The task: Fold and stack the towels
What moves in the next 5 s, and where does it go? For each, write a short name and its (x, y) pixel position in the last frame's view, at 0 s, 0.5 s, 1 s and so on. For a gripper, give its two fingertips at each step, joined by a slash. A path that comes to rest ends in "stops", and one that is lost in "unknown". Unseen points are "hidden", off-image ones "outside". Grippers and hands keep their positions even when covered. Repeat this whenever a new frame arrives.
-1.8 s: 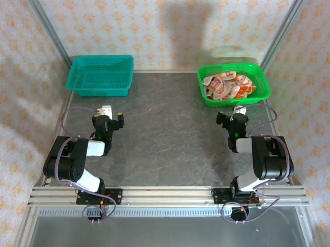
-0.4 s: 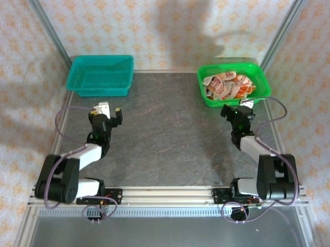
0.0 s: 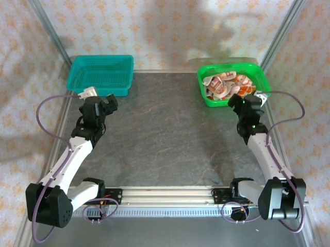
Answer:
striped RABBIT print towel: (219, 85) (219, 85) (218, 86) (206, 82) (193, 77) (181, 75) (172, 81) (167, 93) (168, 112) (169, 115) (168, 115)
robot's left gripper: (90, 104)/(109, 97) (103, 107)/(121, 100) (104, 109)/(122, 103) (106, 107)/(124, 100) (106, 106)/(123, 99) (102, 105)/(120, 98) (102, 105)/(120, 98) (103, 110)/(121, 102) (128, 129)/(139, 124) (154, 149)/(161, 148) (158, 151)/(165, 150)
robot's right gripper: (237, 98)/(254, 108) (225, 85)/(237, 90) (224, 94)/(224, 94) (233, 66)/(234, 66) (221, 37)/(221, 37) (178, 37)/(178, 37) (164, 54)/(164, 54) (171, 91)/(176, 90) (176, 109)/(187, 110) (186, 119)/(196, 119) (189, 122)/(198, 122)

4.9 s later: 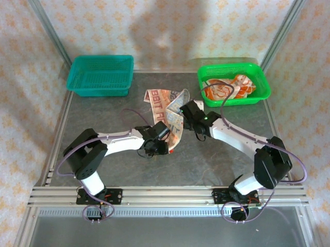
striped RABBIT print towel: (169, 115) (166, 115) (163, 116) (160, 116) (160, 114) (161, 115) (162, 116) (163, 117) (163, 114) (161, 97) (159, 81)
robot's left gripper: (157, 152)/(165, 151) (154, 147)/(154, 147) (135, 143)/(135, 143) (135, 143)/(135, 143) (136, 138)/(136, 138) (136, 133)/(136, 133) (137, 139)/(137, 139) (137, 140)/(137, 140) (138, 139)/(138, 139) (138, 89)/(138, 89) (135, 46)/(135, 46)
robot's right gripper: (188, 121)/(198, 121) (181, 124)/(192, 124) (174, 127)/(182, 127) (169, 126)/(174, 125) (175, 122)/(175, 122) (179, 125)/(188, 124) (181, 141)/(188, 141) (178, 140)/(183, 140) (182, 140)/(182, 140) (182, 90)/(182, 90) (185, 46)/(185, 46)

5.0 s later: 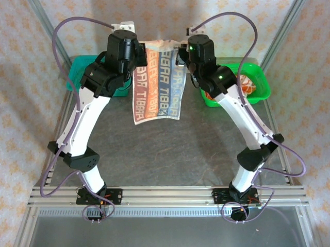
striped RABBIT print towel: (159, 81) (159, 89) (159, 97) (163, 102) (166, 108) (168, 119) (169, 120) (169, 123) (170, 126) (169, 127) (169, 129)
robot's left gripper: (135, 46)/(135, 46) (125, 53)/(125, 53) (119, 71)/(119, 71) (138, 72)/(138, 72) (148, 78)/(148, 78) (146, 105)/(146, 105) (148, 120)/(148, 120) (149, 131)/(149, 131) (148, 135)/(149, 135) (149, 143)/(149, 143) (148, 135)/(148, 135)
robot's right gripper: (185, 46)/(185, 46) (182, 49)/(182, 49) (196, 64)/(196, 64) (189, 67)/(189, 67) (179, 72)/(179, 72) (185, 100)/(185, 100) (192, 112)/(192, 112) (194, 126)/(194, 126) (193, 133)/(193, 133) (192, 138)/(192, 138) (195, 135)/(195, 135)

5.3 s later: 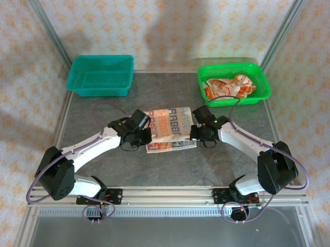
striped RABBIT print towel: (169, 130) (169, 131) (169, 131) (168, 133) (166, 137) stops
robot's left gripper: (148, 140)/(148, 140) (149, 149)/(149, 149) (144, 141)/(153, 140) (153, 140)/(154, 140) (143, 148)/(145, 148) (145, 122)/(145, 122) (144, 123)/(144, 123) (142, 123)/(142, 123) (140, 113)/(143, 113) (140, 117)/(143, 117) (141, 118)/(141, 118)
robot's right gripper: (195, 136)/(195, 136) (194, 145)/(197, 145) (192, 138)/(199, 139) (188, 137)/(190, 137) (185, 147)/(188, 147) (182, 122)/(182, 122) (185, 118)/(185, 118) (185, 120)/(186, 120) (185, 116)/(189, 116) (185, 117)/(189, 117) (186, 117)/(186, 117)

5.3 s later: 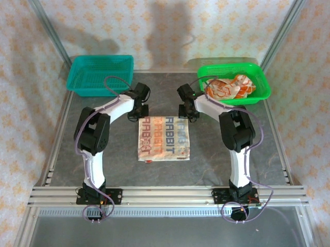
robot's left gripper: (140, 116)/(140, 116) (137, 116)/(137, 116) (136, 128)/(136, 128) (146, 109)/(150, 109) (146, 114)/(150, 114) (141, 117)/(145, 117) (137, 118)/(142, 118) (139, 118)/(143, 118) (140, 119)/(144, 119) (143, 118)/(143, 118) (141, 115)/(141, 115)
robot's right gripper: (187, 116)/(187, 116) (189, 118)/(189, 118) (189, 134)/(189, 134) (189, 121)/(189, 121) (191, 120)/(197, 120) (189, 119)/(193, 119) (186, 115)/(190, 115) (187, 113)/(190, 113) (186, 115)/(190, 115) (188, 116)/(188, 116) (189, 113)/(189, 113)

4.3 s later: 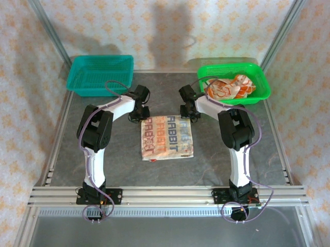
striped RABBIT print towel: (167, 138) (167, 140) (167, 143) (167, 145) (167, 145) (167, 145) (167, 145) (167, 145) (167, 147) (167, 150) (167, 153)
robot's left gripper: (142, 119)/(143, 119) (143, 118)/(143, 118) (140, 119)/(140, 119) (137, 141)/(145, 140) (140, 139)/(147, 138) (138, 141)/(144, 140) (139, 143)/(142, 143) (141, 142)/(141, 142) (140, 146)/(140, 146) (143, 156)/(143, 156) (141, 159)/(141, 159)
robot's right gripper: (187, 116)/(189, 116) (188, 116)/(188, 116) (190, 118)/(190, 118) (190, 136)/(197, 137) (188, 135)/(193, 135) (190, 142)/(194, 143) (189, 142)/(192, 143) (191, 143)/(191, 143) (193, 142)/(193, 142) (195, 144)/(195, 144) (195, 152)/(195, 152)

